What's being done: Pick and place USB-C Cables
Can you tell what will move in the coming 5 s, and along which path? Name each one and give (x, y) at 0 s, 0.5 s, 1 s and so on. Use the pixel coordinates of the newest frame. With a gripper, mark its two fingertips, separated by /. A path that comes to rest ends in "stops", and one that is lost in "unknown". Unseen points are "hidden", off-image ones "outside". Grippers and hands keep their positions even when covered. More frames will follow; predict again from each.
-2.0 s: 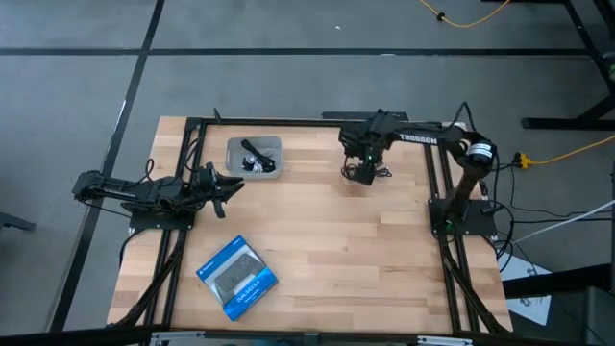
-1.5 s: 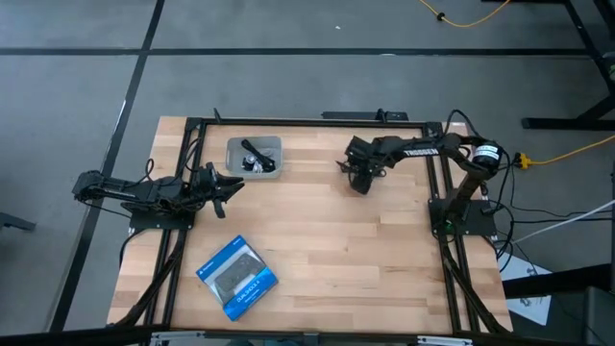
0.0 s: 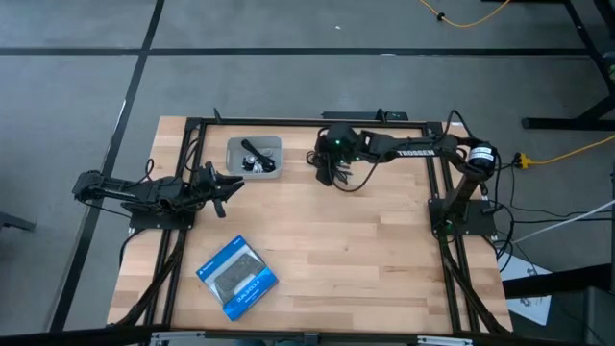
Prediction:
coiled black USB-C cable: (329, 166) (329, 166) (329, 166) (329, 166) (329, 166) (329, 166) (328, 166) (321, 163) (309, 160) (294, 155) (267, 147)
right gripper: (325, 161)/(322, 168) (327, 159)/(322, 169) (329, 160)/(323, 171) (329, 160)/(323, 171) (328, 160)/(322, 170) (326, 161)/(322, 169) (323, 161)/(321, 166) (316, 160)/(314, 164) (307, 157)/(305, 161) (293, 153)/(292, 157) (266, 145)/(265, 149)

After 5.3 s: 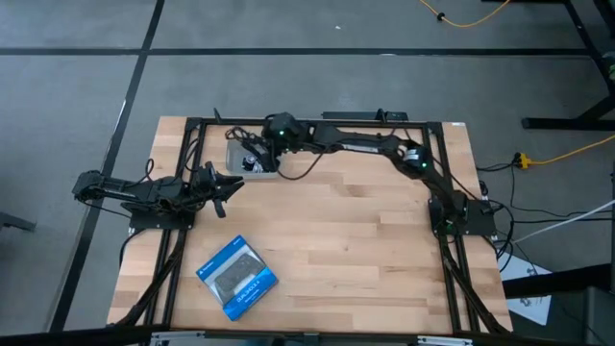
coiled black USB-C cable: (249, 141) (250, 155) stops
right gripper: (248, 139)/(247, 143) (247, 151)/(246, 159) (251, 150)/(250, 161) (274, 150)/(273, 161) (284, 155)/(284, 166) (311, 166)/(311, 176) (343, 179)/(342, 188) (368, 187)/(366, 195) (375, 189)/(374, 197) (378, 189)/(378, 198) (384, 190)/(385, 200)

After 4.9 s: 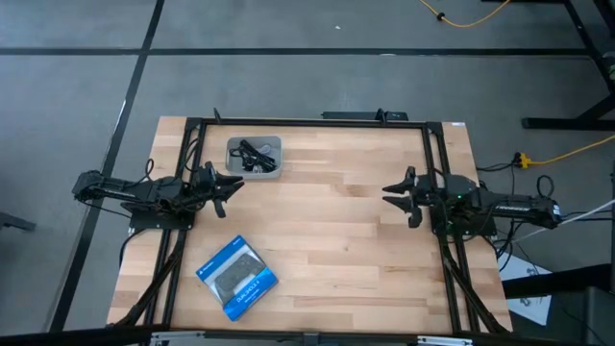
left gripper: (244, 178)/(245, 184) (244, 178)/(245, 184) (243, 177)/(244, 183) (242, 175)/(243, 182) (243, 182)/(243, 189) (244, 190)/(244, 196) (245, 197)/(244, 204) stops

